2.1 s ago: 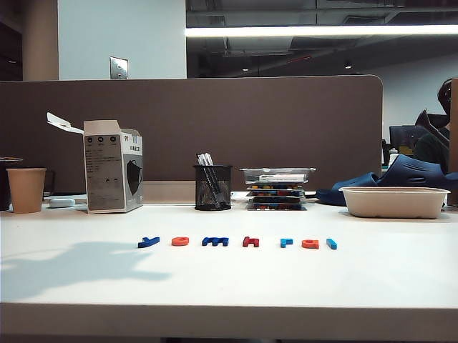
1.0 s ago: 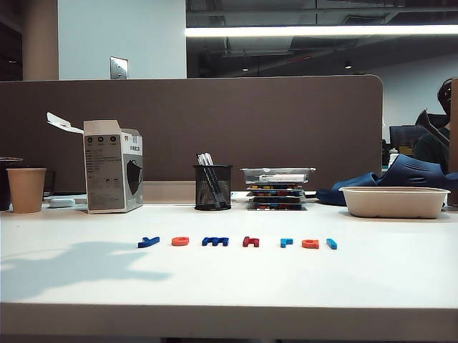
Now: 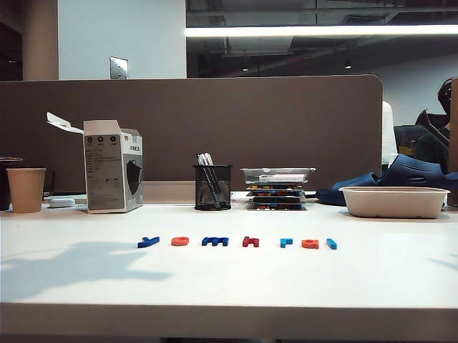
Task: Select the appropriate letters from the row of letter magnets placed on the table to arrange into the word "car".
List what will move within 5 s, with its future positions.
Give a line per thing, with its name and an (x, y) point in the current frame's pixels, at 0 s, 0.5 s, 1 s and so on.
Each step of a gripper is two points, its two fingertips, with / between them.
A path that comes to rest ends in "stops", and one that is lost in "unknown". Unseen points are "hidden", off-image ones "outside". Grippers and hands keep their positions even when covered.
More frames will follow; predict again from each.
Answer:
robot's right gripper: outside (320, 44)/(335, 66) (237, 114)/(250, 131) (194, 154)/(208, 165) (182, 185)/(197, 192) (162, 218)/(180, 219) (170, 233)/(188, 229) (165, 238)/(182, 235) (171, 245)/(185, 240) (174, 248)/(187, 240) (173, 250)/(185, 243)

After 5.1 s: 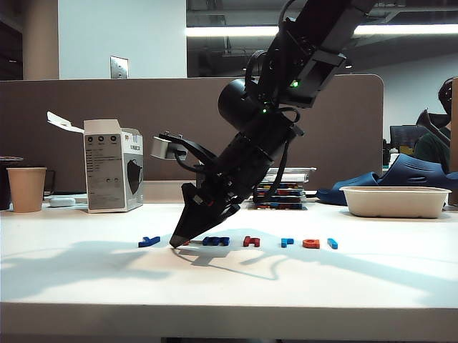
orange letter c magnet: (180, 242) (178, 242) (176, 242) (175, 242) (175, 242) (175, 242) (175, 242) (172, 245) (163, 253) (152, 262) (150, 263)
robot's right gripper: (173, 250)/(185, 243) (176, 249)/(183, 244) (179, 249)/(186, 244) (175, 250)/(188, 242) (167, 249)/(181, 242) (161, 248)/(175, 242) (166, 249)/(175, 245) (167, 251)/(174, 247) (157, 264)/(164, 261) (147, 277)/(153, 274) (142, 273)/(154, 266)

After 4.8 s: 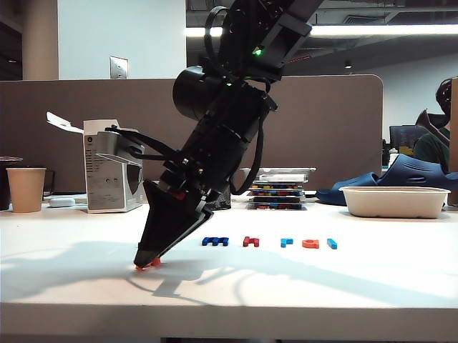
orange letter c magnet: (148, 264) (152, 263) (157, 260) stops
robot's right gripper: (143, 275)/(151, 271) (145, 271)/(157, 264) (168, 266)/(179, 257) (178, 230)/(188, 222) (239, 214)/(249, 206) (303, 230)/(314, 225) (302, 229)/(312, 226) (300, 237)/(306, 233) (302, 247)/(307, 242) (316, 247)/(321, 242) (310, 247)/(314, 244)

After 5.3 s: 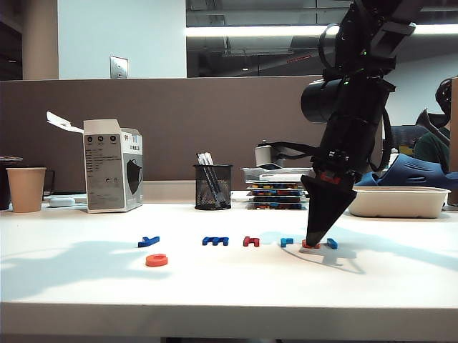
orange letter a magnet: (310, 244) (310, 244) (310, 244) (310, 244) (309, 244) (309, 245) (310, 245) (311, 245) (311, 245) (313, 245) (329, 245)
light blue letter l magnet: (331, 244) (331, 244) (331, 244) (331, 244) (331, 244) (331, 244) (331, 244) (331, 244) (331, 244) (333, 244) (345, 245)
robot's right gripper: (313, 248)/(316, 244) (313, 248)/(316, 244) (312, 248)/(316, 244) (311, 251)/(314, 247) (307, 253)/(309, 251) (307, 255)/(310, 251) (311, 256)/(314, 251) (315, 256)/(317, 251) (320, 255)/(322, 251) (320, 254)/(321, 251) (336, 249)/(336, 247)

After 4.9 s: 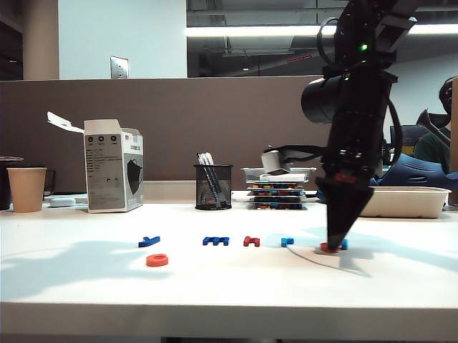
orange letter a magnet: (330, 247) (323, 238) (302, 239) (257, 238) (209, 242) (197, 260) (200, 264) stops
robot's right gripper: (331, 250)/(331, 248) (329, 239)/(330, 238) (308, 241)/(309, 240) (255, 239)/(257, 238) (206, 241)/(209, 239) (194, 263)/(198, 260) (198, 267)/(203, 263) (202, 268)/(206, 263) (200, 260)/(208, 252) (209, 223)/(217, 217) (258, 221)/(267, 216)

